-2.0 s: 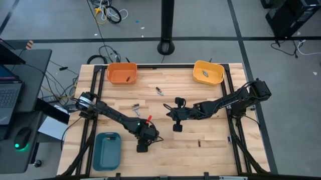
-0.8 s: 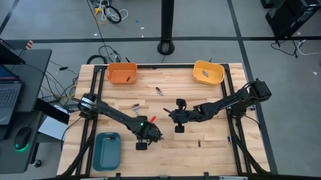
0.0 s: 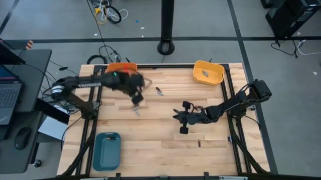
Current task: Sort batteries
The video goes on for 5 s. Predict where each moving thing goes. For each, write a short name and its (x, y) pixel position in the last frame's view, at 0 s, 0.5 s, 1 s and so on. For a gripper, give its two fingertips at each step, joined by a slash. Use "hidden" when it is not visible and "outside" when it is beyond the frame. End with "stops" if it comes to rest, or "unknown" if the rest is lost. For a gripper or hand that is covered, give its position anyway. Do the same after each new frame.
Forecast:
robot's left gripper: (134, 90)/(134, 90) (126, 73)/(127, 73) (125, 75)/(125, 75) (124, 74)/(126, 75) (124, 68)/(126, 70) (134, 65)/(136, 67) (149, 85)/(151, 88) (146, 92)/(147, 94) (146, 92)/(147, 94) (146, 94)/(147, 97) (147, 95)/(148, 98)
robot's right gripper: (173, 117)/(173, 117) (172, 117)/(173, 117) (172, 117)/(173, 116) (172, 116)/(172, 115) (172, 114)/(172, 114) (171, 112)/(171, 111) (171, 111)/(171, 110) (167, 98)/(168, 97) (164, 96)/(166, 93) (175, 111)/(177, 107) (198, 130)/(200, 125)

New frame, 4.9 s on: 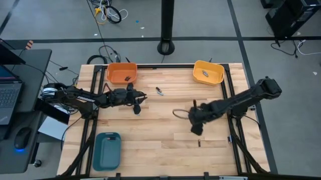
black and copper battery: hidden hidden hidden hidden hidden (215, 155) (206, 164) (199, 172) hidden hidden hidden
robot's right gripper: (194, 125)/(196, 120) (221, 144)/(222, 137) (232, 142)/(231, 133) (232, 144)/(231, 135) (232, 144)/(230, 136) (232, 144)/(230, 135) (230, 142)/(229, 135) (229, 141)/(228, 135) (227, 140)/(226, 134) (216, 137)/(216, 130) (208, 131)/(208, 125)

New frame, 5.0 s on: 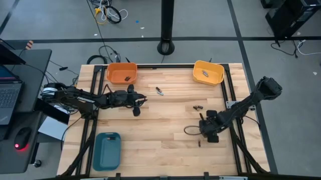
robot's left gripper: (147, 97)/(148, 100) (147, 97)/(147, 100) (147, 98)/(147, 100) (147, 98)/(147, 100) (147, 98)/(147, 100) (147, 97)/(148, 100) (151, 97)/(151, 100) (150, 95)/(151, 98) (149, 92)/(150, 94) (156, 94)/(156, 95) (158, 88)/(157, 93)
robot's right gripper: (208, 131)/(208, 125) (200, 112)/(201, 106) (200, 79)/(205, 75) (206, 71)/(211, 69) (203, 74)/(210, 71) (201, 75)/(201, 74) (186, 85)/(186, 85) (177, 98)/(177, 98) (172, 100)/(172, 100) stops

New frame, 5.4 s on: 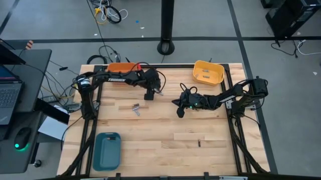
robot's left gripper: (156, 85)/(156, 91) (158, 84)/(157, 90) (158, 86)/(156, 91) (156, 88)/(155, 90) (154, 84)/(154, 86) (149, 91)/(148, 92) (123, 116)/(123, 118) (113, 141)/(113, 143) (107, 151)/(107, 152) (105, 148)/(106, 151) (107, 150)/(108, 155)

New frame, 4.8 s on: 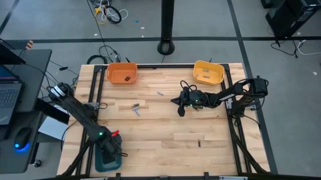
robot's left gripper: (107, 149)/(108, 154) (116, 143)/(116, 147) (142, 119)/(142, 119) (155, 118)/(155, 118) (158, 120)/(158, 120) (159, 120)/(159, 120) (159, 120)/(158, 120) (159, 119)/(159, 119) (162, 118)/(162, 118) (172, 114)/(172, 114) (176, 108)/(175, 111)
robot's right gripper: (171, 101)/(171, 100) (170, 101)/(171, 101) (176, 108)/(176, 108) (193, 132)/(193, 132) (201, 145)/(201, 139) (200, 150)/(201, 137) (201, 148)/(200, 138) (201, 146)/(200, 139) (199, 141)/(199, 134) (195, 121)/(195, 115) (182, 108)/(183, 101)

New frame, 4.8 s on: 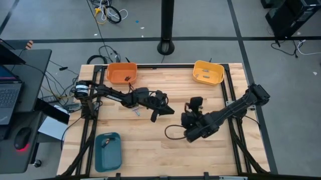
robot's left gripper: (174, 112)/(174, 113) (178, 104)/(177, 109) (178, 102)/(178, 107) (178, 105)/(178, 107) (176, 100)/(176, 101) (155, 86)/(156, 87) (132, 80)/(133, 81) (123, 81)/(124, 81) (124, 79)/(125, 79) (125, 78)/(127, 79) (130, 69)/(132, 71)
robot's right gripper: (186, 110)/(187, 104) (180, 108)/(180, 101) (178, 109)/(178, 102) (177, 108)/(177, 101) (179, 106)/(180, 99) (184, 98)/(184, 98) (170, 105)/(170, 104) (171, 105)/(171, 105) (171, 105)/(171, 105) (171, 105)/(171, 105) (166, 104)/(166, 104)

